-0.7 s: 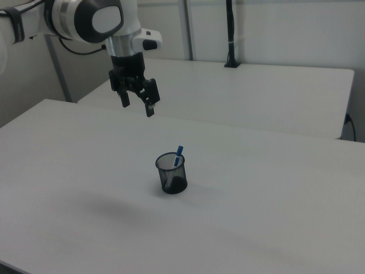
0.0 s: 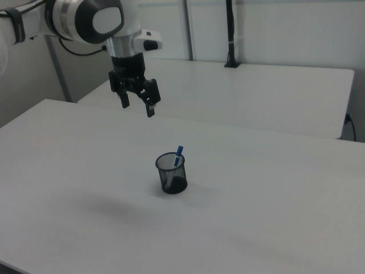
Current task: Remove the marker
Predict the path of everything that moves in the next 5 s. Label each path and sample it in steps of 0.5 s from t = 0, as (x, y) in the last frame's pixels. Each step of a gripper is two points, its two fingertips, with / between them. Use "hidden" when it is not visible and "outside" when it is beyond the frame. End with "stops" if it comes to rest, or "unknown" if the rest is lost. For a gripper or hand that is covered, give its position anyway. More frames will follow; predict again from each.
blue and white marker: (174, 167) (174, 167) (174, 167) (174, 167) (174, 167) (174, 166) (173, 166) (168, 144) (154, 133) (121, 156) (111, 171)
gripper: (151, 115)/(128, 107) (155, 116)/(132, 109) (177, 135)/(156, 127) (190, 144)/(174, 139) (192, 149)/(180, 145) (188, 148)/(177, 144) (183, 149)/(179, 147) (182, 139)/(178, 137) (165, 101)/(161, 100) (126, 134)/(122, 132) (119, 159)/(115, 158)

